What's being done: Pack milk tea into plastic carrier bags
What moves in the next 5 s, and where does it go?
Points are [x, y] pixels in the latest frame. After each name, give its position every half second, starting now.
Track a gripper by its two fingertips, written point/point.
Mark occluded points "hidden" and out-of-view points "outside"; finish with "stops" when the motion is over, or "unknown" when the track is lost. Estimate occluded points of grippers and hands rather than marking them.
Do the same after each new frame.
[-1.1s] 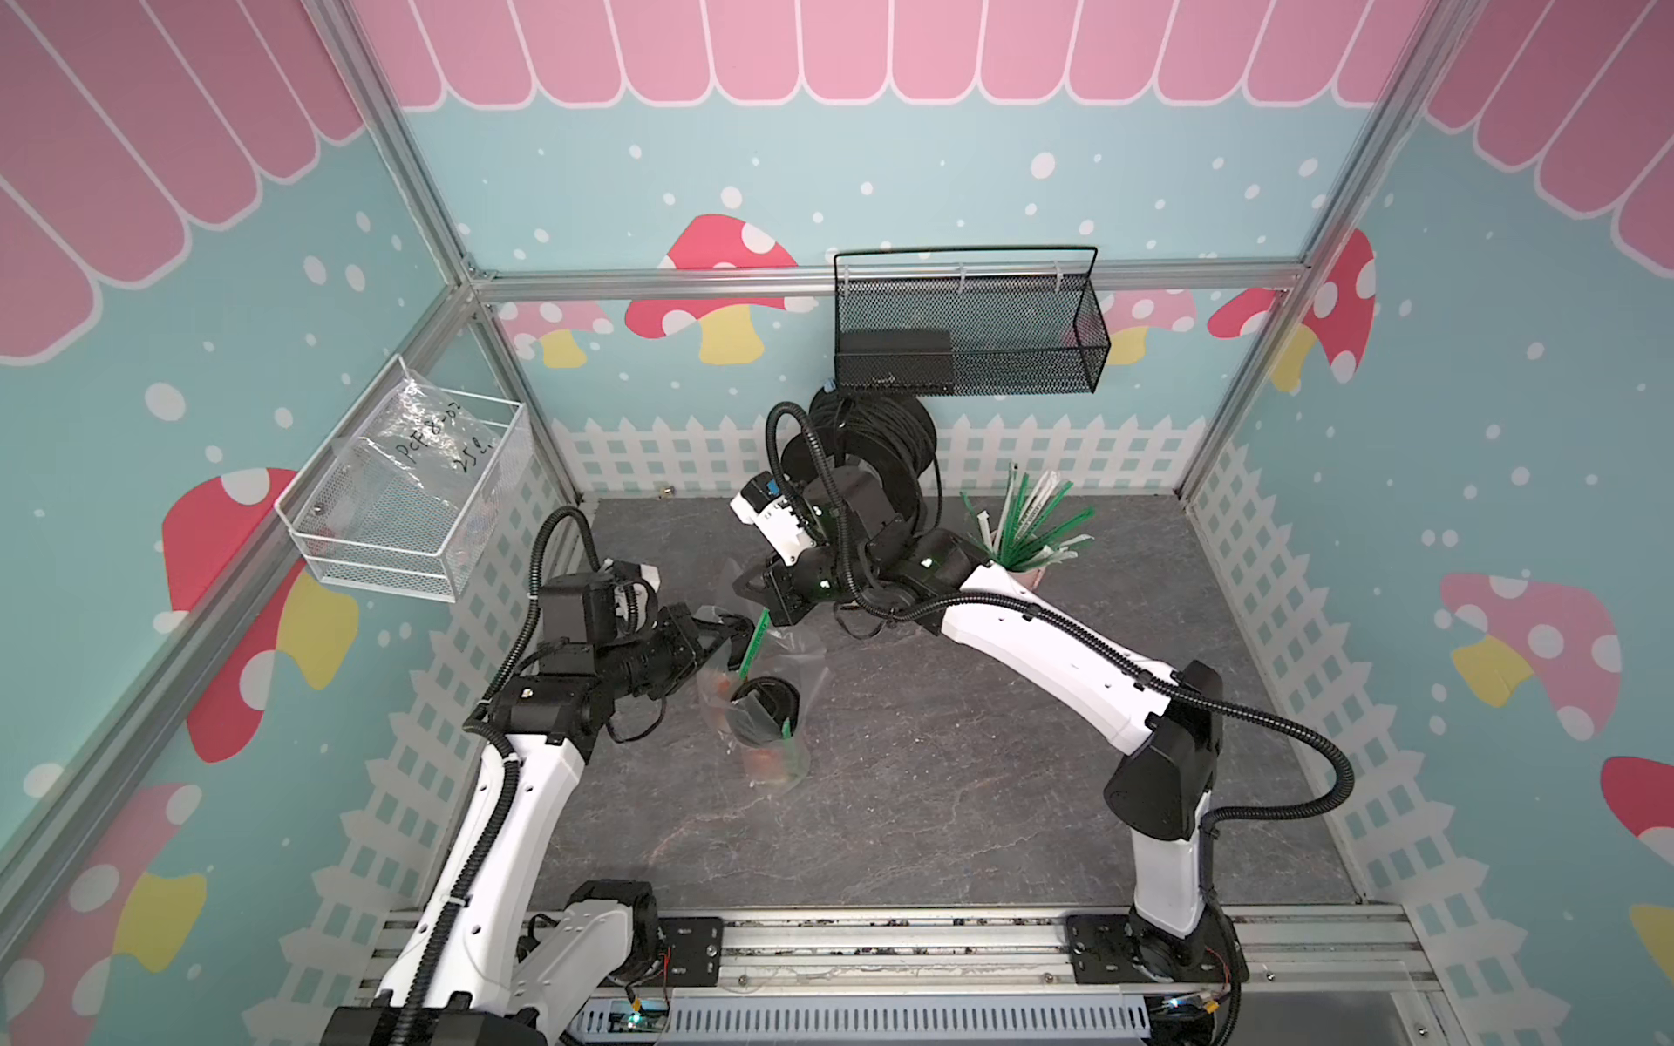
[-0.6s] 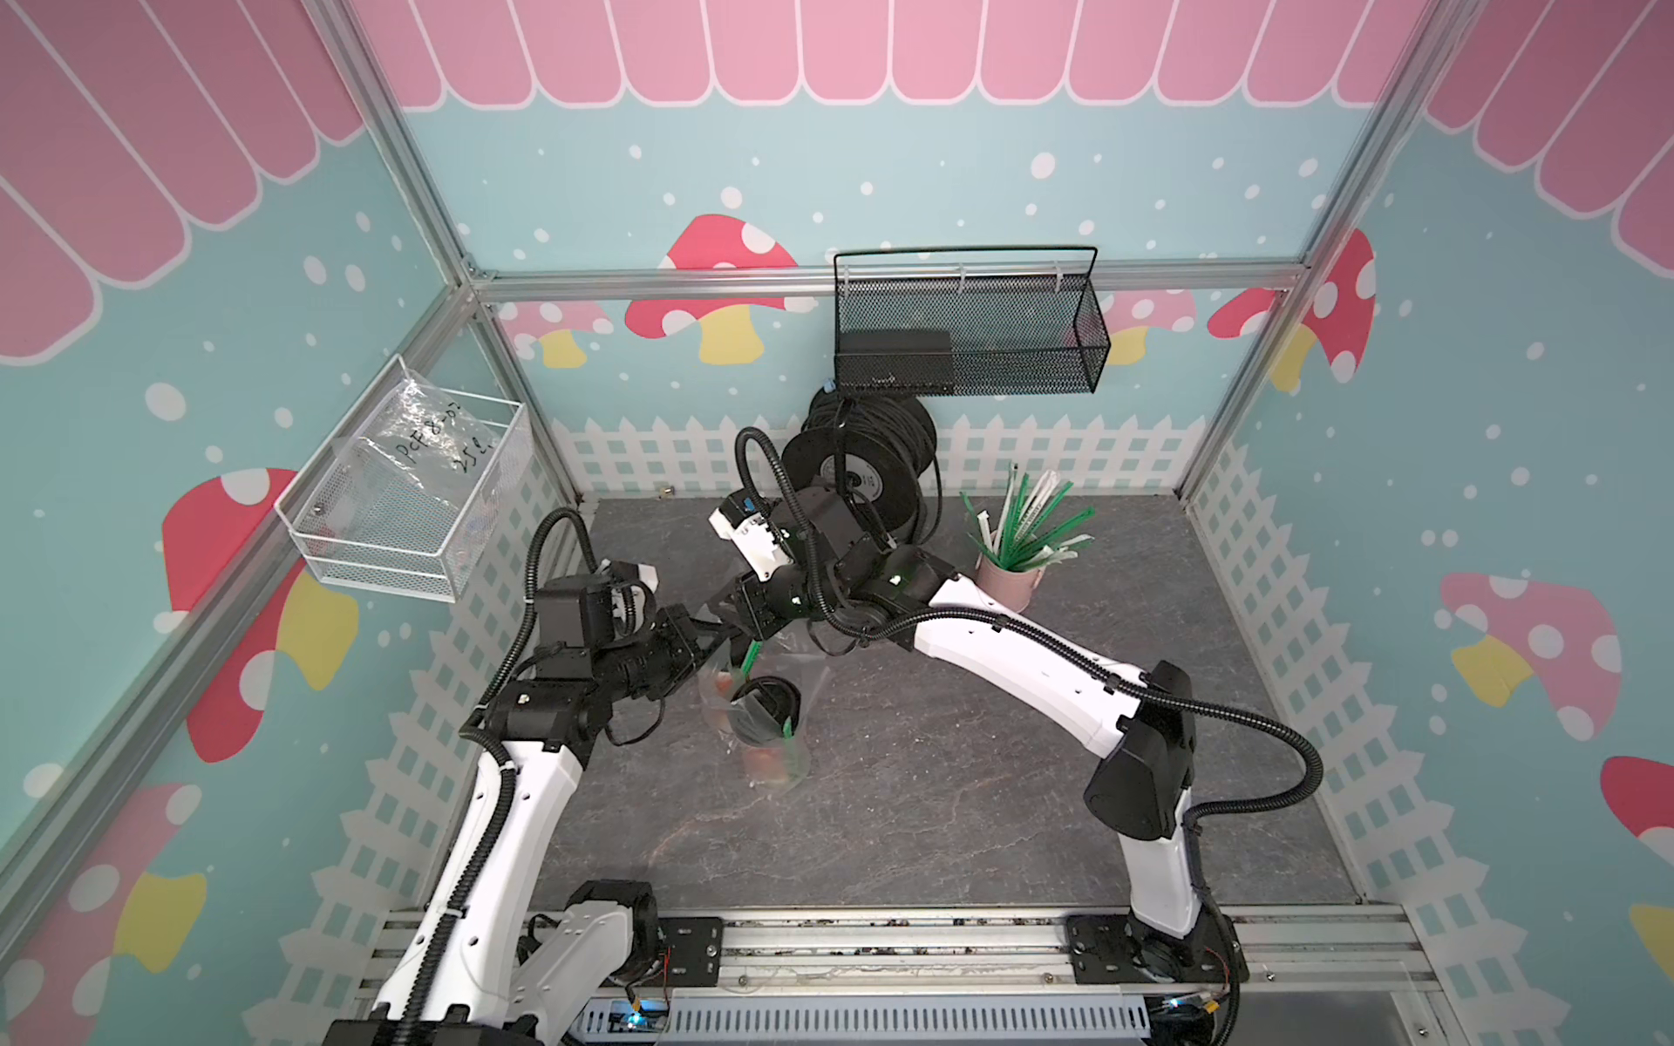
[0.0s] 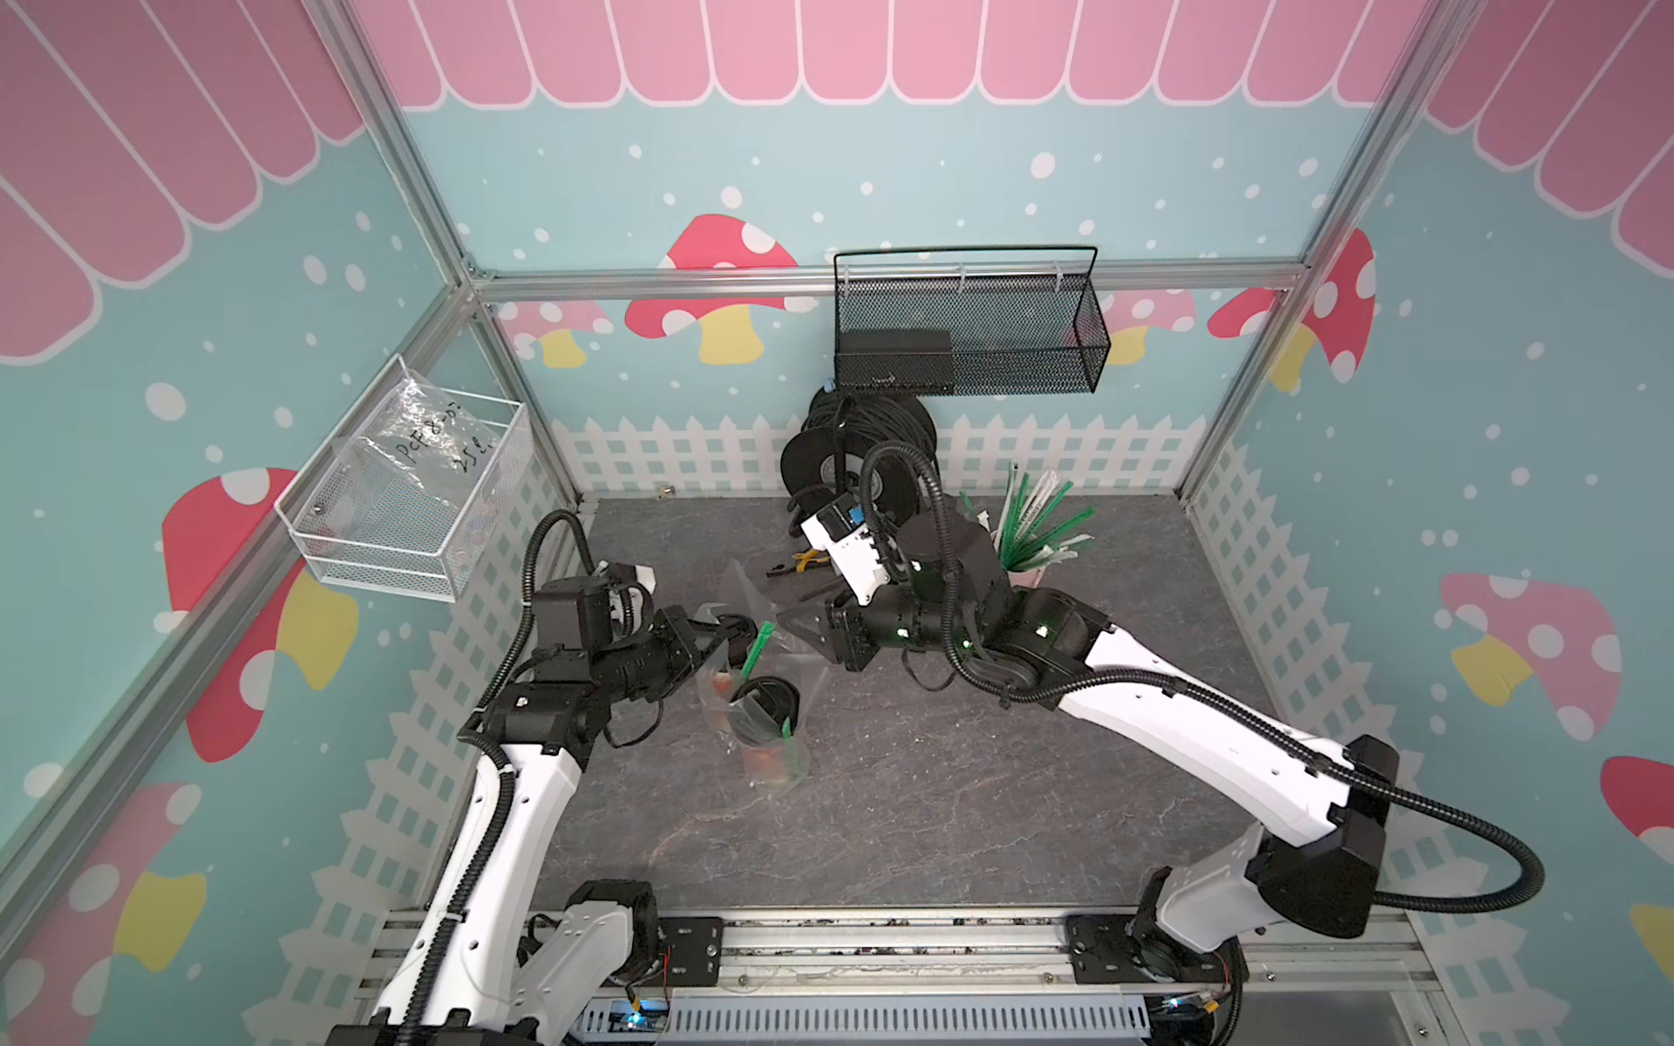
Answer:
clear plastic bag with milk tea cups: [761, 688] [761, 688] [761, 693] [760, 696] [759, 695] [761, 694] [763, 693] [789, 695] [830, 699] [858, 699] [865, 696]
green straw: [753, 654] [753, 654] [743, 662] [739, 665] [740, 670] [740, 671] [740, 672] [770, 671] [820, 668] [853, 666] [860, 663]
robot's left gripper: [725, 632]/[725, 632] [724, 633]/[724, 633] [724, 636]/[724, 636] [723, 637]/[723, 637] [720, 642]/[720, 641] [719, 648]/[719, 648] [719, 649]/[719, 649] [742, 630]/[742, 630] [822, 611]/[822, 611] [836, 613]/[838, 612] [823, 622]/[851, 600]
robot's right gripper: [779, 619]/[797, 604] [761, 643]/[777, 630] [746, 626]/[748, 624] [724, 631]/[729, 628] [723, 649]/[735, 641] [732, 644]/[751, 630] [757, 631]/[783, 611] [778, 620]/[779, 619] [853, 625]/[854, 624] [873, 640]/[874, 640] [869, 637]/[890, 630]

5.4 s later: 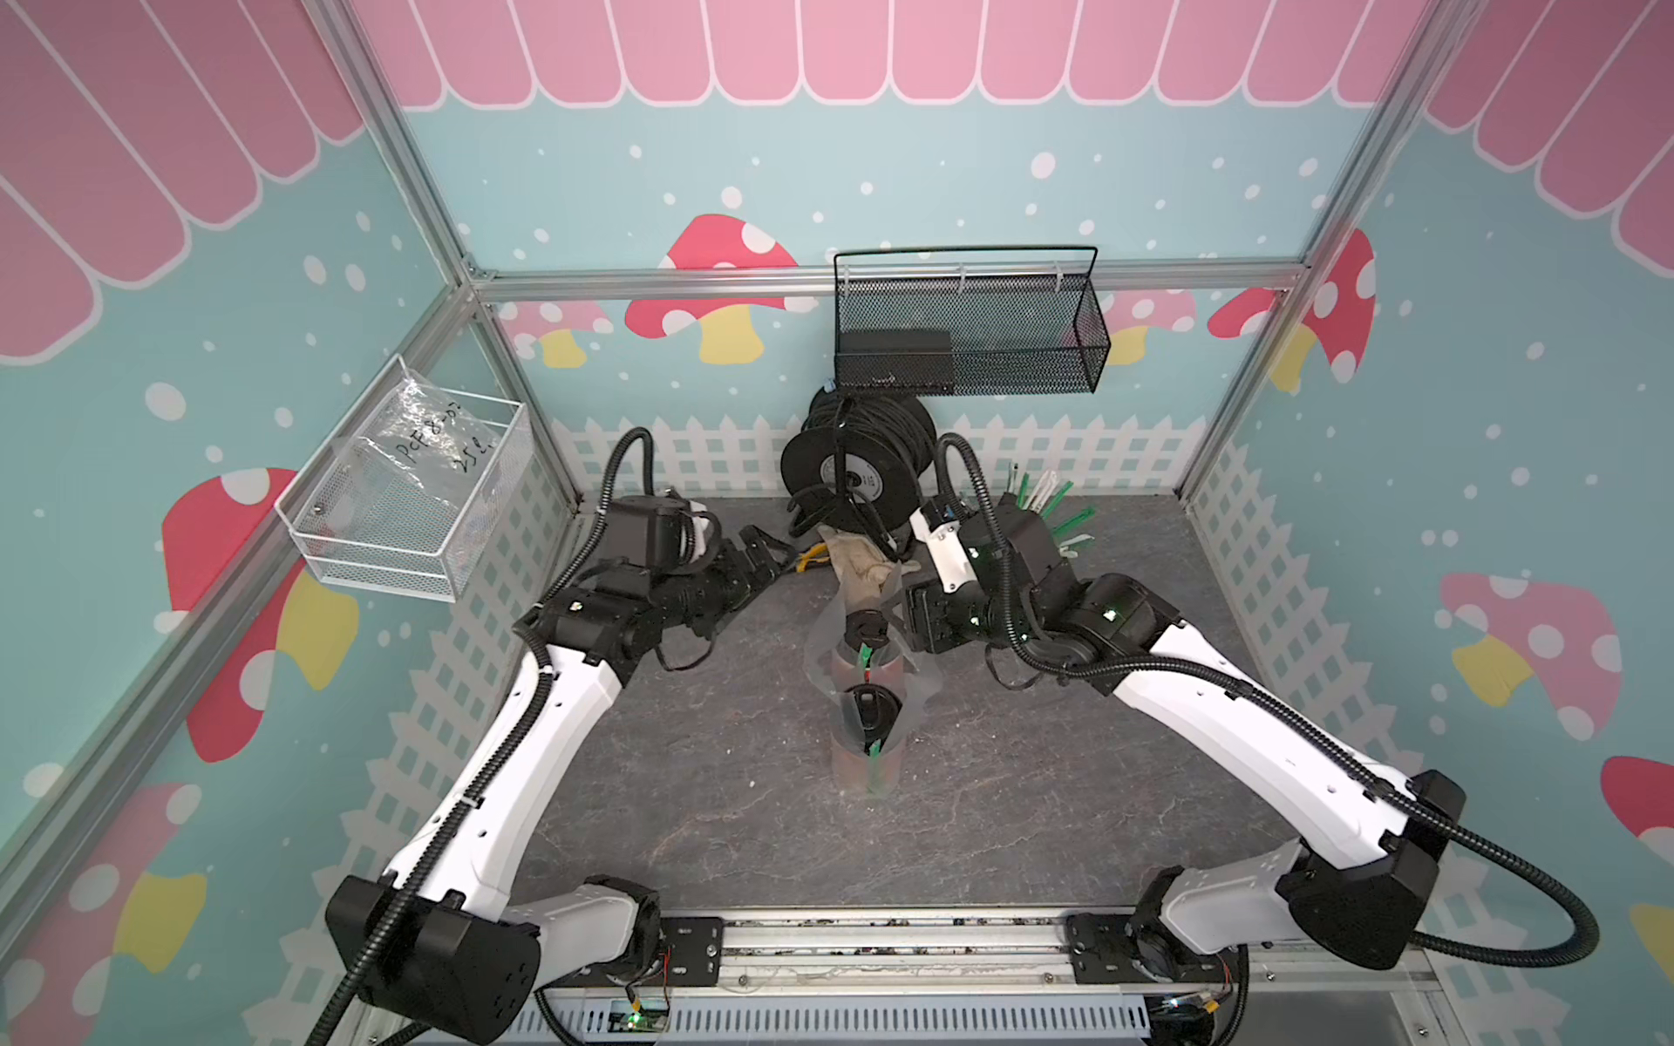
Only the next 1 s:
robot's left gripper: [751, 595]/[794, 555] [611, 604]/[659, 557] [602, 686]/[662, 659]
robot's right gripper: [886, 608]/[926, 594] [1079, 542]/[1158, 547] [1084, 682]/[1154, 684]

